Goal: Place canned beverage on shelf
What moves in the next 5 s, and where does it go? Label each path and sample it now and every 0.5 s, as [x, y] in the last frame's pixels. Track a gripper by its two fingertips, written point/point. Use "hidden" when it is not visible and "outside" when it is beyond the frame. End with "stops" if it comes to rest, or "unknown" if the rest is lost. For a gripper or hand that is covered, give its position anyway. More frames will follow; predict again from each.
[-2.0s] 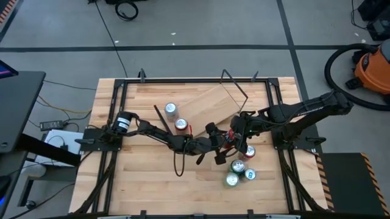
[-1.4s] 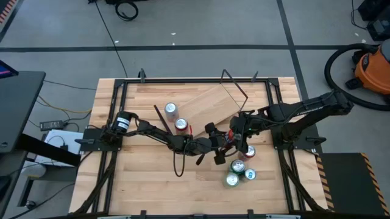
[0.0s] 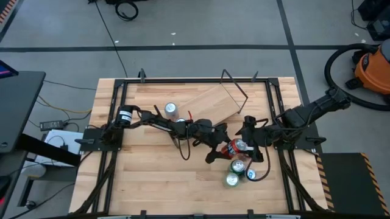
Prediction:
red soda can: [235, 148] [233, 148] [232, 150] [234, 149] [235, 148] [230, 145] [221, 140] [211, 127] [202, 122] [200, 117] [200, 117]
robot's left gripper: [235, 146]/[230, 158] [235, 145]/[231, 157] [235, 145]/[230, 158] [236, 142]/[232, 156] [231, 130]/[229, 147] [209, 125]/[211, 142] [199, 134]/[201, 151] [191, 142]/[193, 158] [179, 127]/[184, 143] [170, 117]/[177, 131] [170, 117]/[177, 131]
robot's right gripper: [238, 153]/[235, 135] [236, 155]/[233, 138] [234, 157]/[230, 143] [235, 157]/[232, 143] [237, 155]/[234, 140] [233, 150]/[231, 136] [222, 145]/[218, 131] [214, 134]/[212, 121] [203, 127]/[201, 114] [200, 120]/[201, 108] [199, 119]/[202, 108]

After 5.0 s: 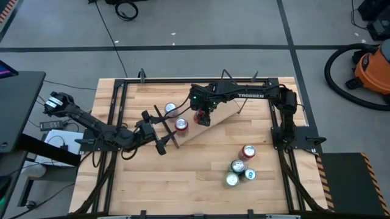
robot's right gripper: [199, 119]/[202, 108] [200, 123]/[202, 111] [200, 124]/[201, 112] [199, 125]/[200, 111] [193, 119]/[194, 104] [209, 122]/[209, 106] [212, 126]/[213, 112] [206, 130]/[208, 119] [205, 133]/[206, 123] [207, 132]/[208, 121] [203, 137]/[202, 126]

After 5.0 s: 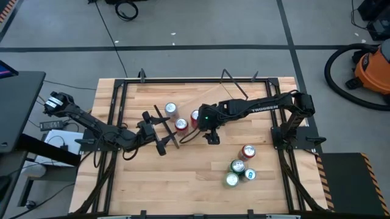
red soda can: [197, 119] [196, 117] [194, 115] [193, 113] [191, 110] [191, 109] [189, 106] stops
robot's right gripper: [203, 137]/[202, 126] [199, 135]/[197, 123] [201, 135]/[199, 124] [198, 129]/[195, 118] [201, 129]/[198, 118] [198, 124]/[196, 113] [196, 118]/[196, 106] [196, 113]/[196, 101] [189, 110]/[189, 99] stops

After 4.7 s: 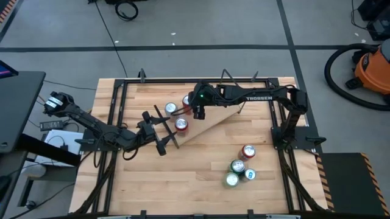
robot's right gripper: [190, 106]/[192, 94] [190, 108]/[191, 96] [191, 103]/[192, 93] [193, 107]/[193, 98] [196, 113]/[196, 103] [189, 108]/[189, 97] [182, 106]/[182, 95] [186, 105]/[186, 94] [188, 104]/[189, 94] [191, 103]/[191, 92] [203, 111]/[202, 100]

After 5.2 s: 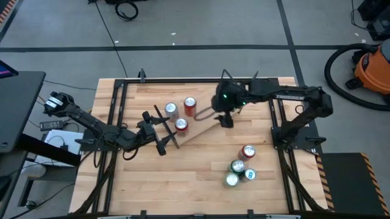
robot's right gripper: [214, 120]/[214, 108] [231, 137]/[229, 124] [241, 149]/[239, 137] [249, 152]/[246, 138] [253, 154]/[250, 139] [256, 155]/[252, 140] [256, 155]/[252, 140] [257, 157]/[251, 143] [253, 160]/[247, 146] [251, 159]/[245, 145] [254, 158]/[253, 145]

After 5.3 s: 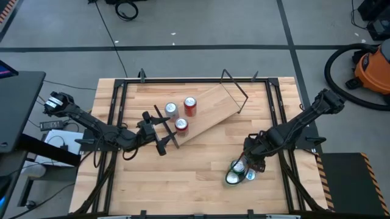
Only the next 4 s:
red soda can: [249, 156] [251, 155] [257, 152] [268, 151] [266, 151] [252, 143] [238, 134] [223, 125] [213, 120]
robot's left gripper: [170, 118]/[177, 132] [170, 115]/[177, 129] [170, 115]/[177, 129] [170, 115]/[177, 129] [171, 116]/[178, 129] [173, 120]/[179, 135] [178, 127]/[180, 143] stops
robot's right gripper: [255, 162]/[258, 150] [257, 163]/[261, 151] [258, 157]/[263, 146] [259, 151]/[266, 140] [258, 152]/[264, 141] [253, 150]/[258, 139] [236, 141]/[240, 129] [219, 129]/[221, 116] [212, 125]/[213, 112]

